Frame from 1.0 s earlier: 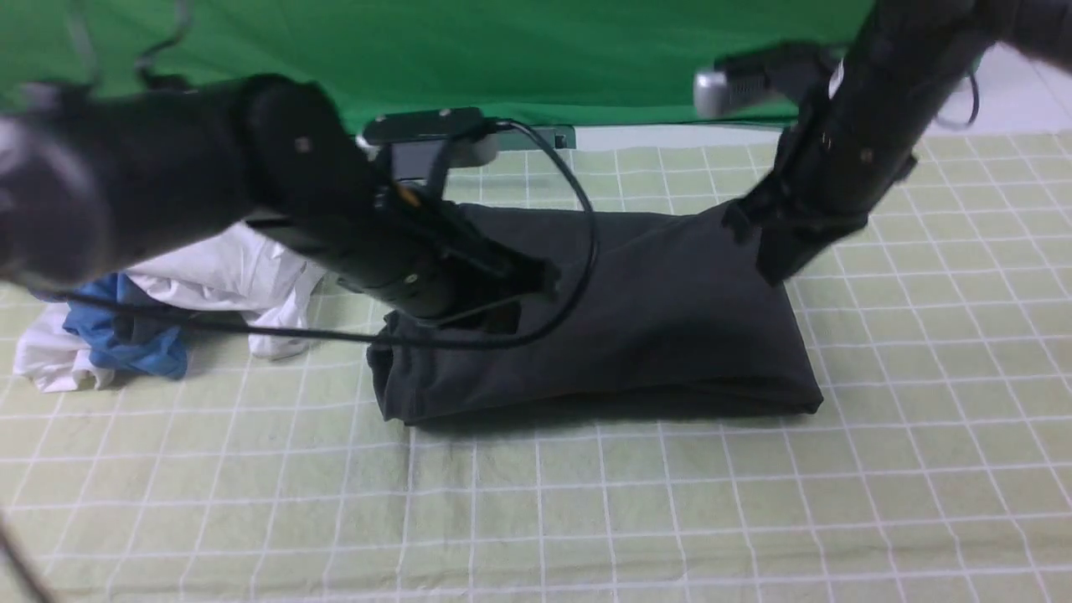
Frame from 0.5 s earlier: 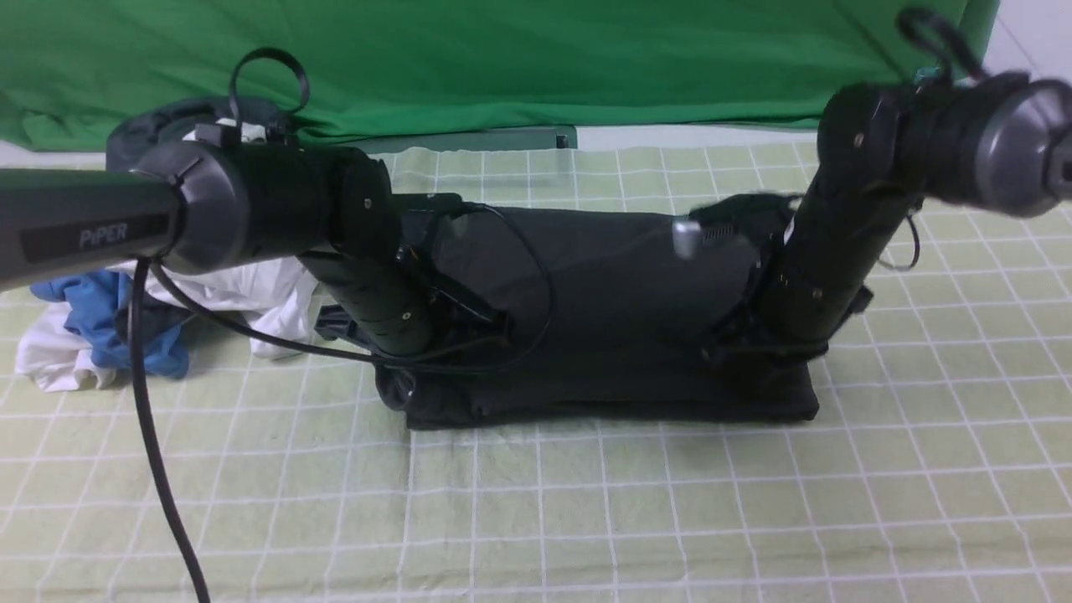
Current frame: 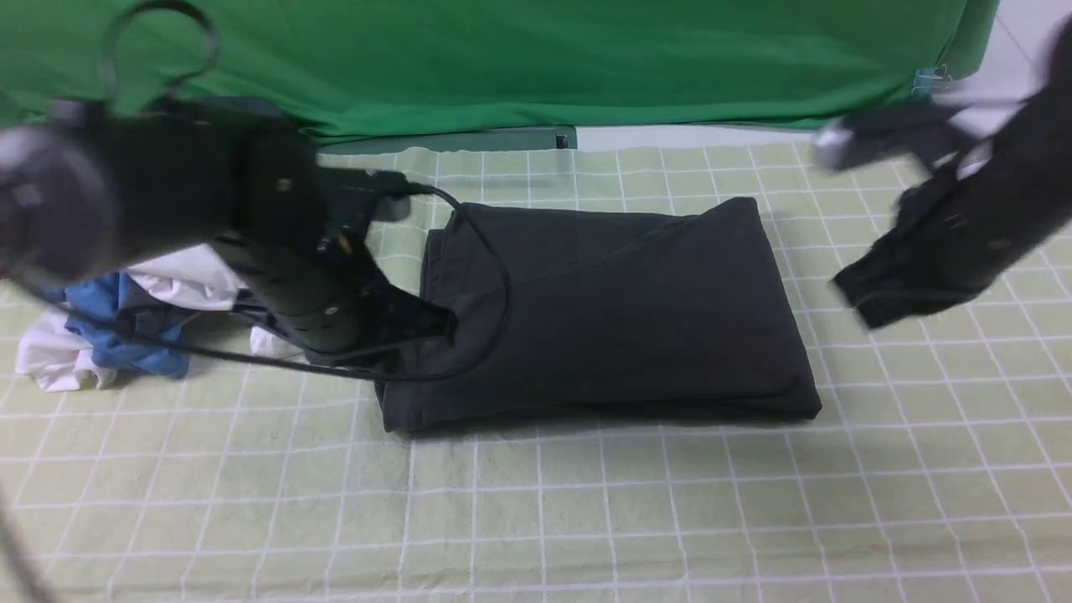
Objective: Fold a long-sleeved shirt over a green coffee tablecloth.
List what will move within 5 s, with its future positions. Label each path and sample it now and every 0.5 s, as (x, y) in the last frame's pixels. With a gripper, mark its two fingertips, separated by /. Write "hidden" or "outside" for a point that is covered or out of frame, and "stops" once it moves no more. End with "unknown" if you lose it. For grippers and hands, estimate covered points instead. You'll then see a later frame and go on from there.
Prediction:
robot's left gripper: (387, 368)/(388, 369) (268, 417)/(270, 418) (178, 402)/(180, 402) (175, 398)/(177, 398) (166, 394)/(168, 395) (158, 378)/(160, 379) (41, 448)/(43, 448) (28, 513)/(31, 513) stops
robot's right gripper: (857, 319)/(857, 319) outside outside outside outside outside outside outside outside outside outside

